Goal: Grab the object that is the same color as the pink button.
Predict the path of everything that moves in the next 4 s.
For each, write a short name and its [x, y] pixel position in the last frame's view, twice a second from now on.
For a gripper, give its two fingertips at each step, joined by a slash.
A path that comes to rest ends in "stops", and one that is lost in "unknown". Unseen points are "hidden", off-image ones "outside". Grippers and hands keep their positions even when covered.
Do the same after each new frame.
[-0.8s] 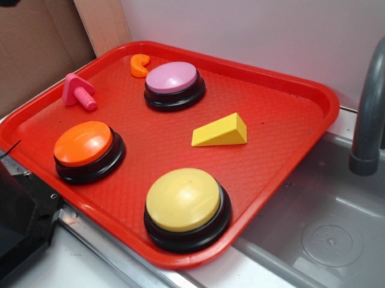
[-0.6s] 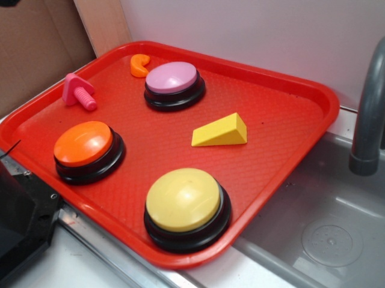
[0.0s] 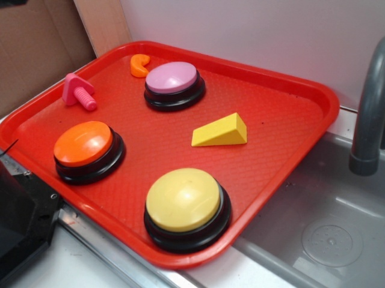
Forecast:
pink toy bolt: [78, 92] [78, 92] [78, 92] [78, 92] [77, 92] [76, 92] [73, 91] [59, 59] [54, 15]
robot's right gripper: outside/[20, 10] outside/[42, 33] [36, 73]/[78, 57] [55, 93]/[93, 79] [60, 102]/[97, 88] [68, 104]/[90, 95] [70, 103]/[89, 96] [64, 78]/[85, 73] [63, 27]/[84, 25]

